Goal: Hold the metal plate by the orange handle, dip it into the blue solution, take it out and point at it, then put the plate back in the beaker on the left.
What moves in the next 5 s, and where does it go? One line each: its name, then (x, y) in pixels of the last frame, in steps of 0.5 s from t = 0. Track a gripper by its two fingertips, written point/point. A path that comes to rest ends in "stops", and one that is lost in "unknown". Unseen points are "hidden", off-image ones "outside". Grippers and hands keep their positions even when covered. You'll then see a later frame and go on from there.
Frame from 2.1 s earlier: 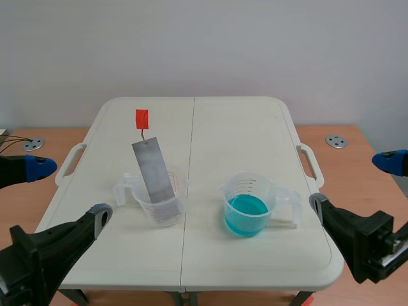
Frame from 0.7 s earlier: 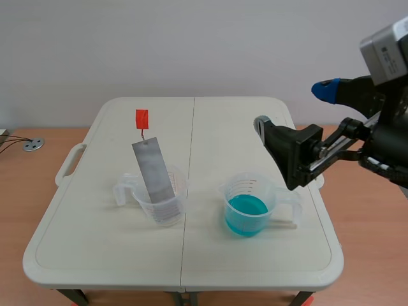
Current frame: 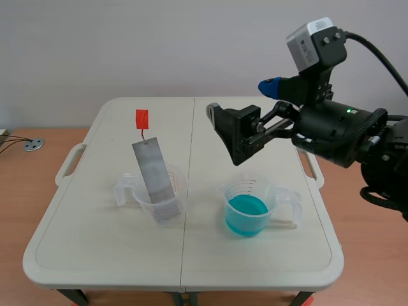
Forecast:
metal plate with orange handle: (154, 171) (154, 171) (154, 171) (154, 171) (154, 171) (154, 171) (150, 173) (148, 171) (147, 165) (140, 150) (138, 133)
robot's right gripper: (217, 108)/(264, 90) (174, 119)/(218, 102) (142, 118)/(186, 100) (125, 122)/(168, 109) (107, 126)/(148, 112) (115, 124)/(143, 114) (131, 122)/(141, 118) (136, 118)/(137, 118) (134, 122)/(135, 121) (129, 105)/(130, 104) (127, 78)/(128, 77)

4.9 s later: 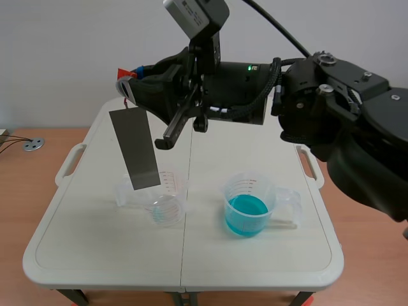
metal plate with orange handle: (135, 137) (154, 106) (212, 95) (254, 98) (264, 98) (266, 96) (266, 97) (266, 98) (269, 101) (272, 105) (258, 138)
robot's left gripper: outside outside (27, 233)/(27, 233) (81, 209)/(81, 209) (173, 196)/(173, 196) (222, 171)/(222, 171) (234, 153)/(234, 153) (235, 154)/(235, 154) (149, 153)/(149, 153) outside outside
robot's right gripper: (127, 84)/(128, 83) (151, 40)/(152, 39) (220, 16)/(221, 15) (269, 31)/(270, 30) (285, 27)/(286, 26) (285, 28)/(286, 27) (285, 29)/(286, 28) (285, 29)/(286, 28) (285, 29)/(286, 28) (290, 40)/(291, 39) (273, 85)/(274, 84)

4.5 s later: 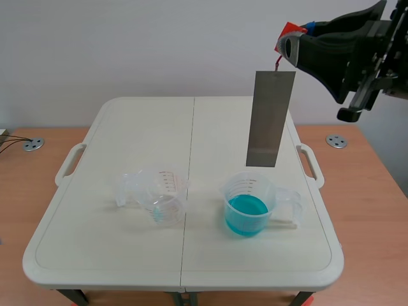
metal plate with orange handle: (272, 105) (258, 138) (245, 172) (240, 182) (241, 181) (242, 180) (244, 174) (247, 168) (251, 155) (257, 131) (262, 108)
robot's right gripper: (290, 40)/(291, 39) (273, 85)/(274, 84) (250, 128)/(251, 127) (244, 145)/(245, 144) (244, 144)/(245, 143) (245, 147)/(246, 146) (245, 147)/(246, 146) (257, 138)/(258, 137) (261, 100)/(262, 98) (267, 57)/(269, 56) (281, 17)/(282, 16)

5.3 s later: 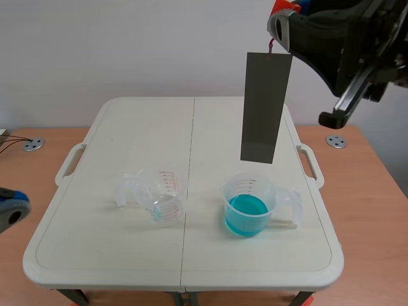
metal plate with orange handle: (266, 94) (265, 94) (265, 94) (265, 94) (265, 95) (265, 95) (265, 85) (227, 66) (183, 46) (157, 61) (150, 78)
robot's left gripper: (23, 205)/(23, 205) (149, 186)/(149, 186) (205, 167)/(205, 167) (220, 170)/(220, 170) (218, 166)/(218, 166) (142, 172)/(142, 172) (7, 265)/(7, 265) outside outside outside outside
robot's right gripper: (281, 21)/(283, 19) (281, 21)/(283, 20) (281, 21)/(283, 20) (281, 21)/(283, 20) (281, 21)/(283, 20) (281, 23)/(283, 22) (283, 7)/(284, 6) outside outside outside (140, 10)/(142, 9)

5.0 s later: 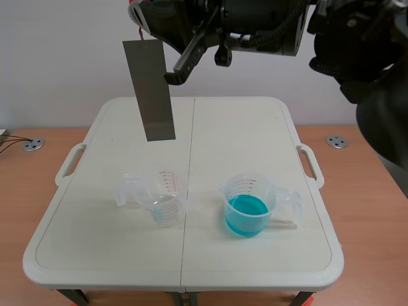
metal plate with orange handle: (150, 78) (140, 108) (143, 130) (148, 148) (153, 166) (156, 177) (157, 175) (158, 172) (159, 171) stops
robot's left gripper: outside outside outside outside outside outside outside outside outside outside outside/(49, 140)
robot's right gripper: (140, 10)/(142, 9) (130, 45)/(131, 44) (134, 78)/(135, 77) (144, 99)/(144, 98) (150, 124)/(151, 123) (149, 134)/(150, 133) (144, 143)/(156, 132) (131, 141)/(170, 110) (163, 115)/(202, 88) (222, 120)/(261, 90) (271, 150)/(316, 116)

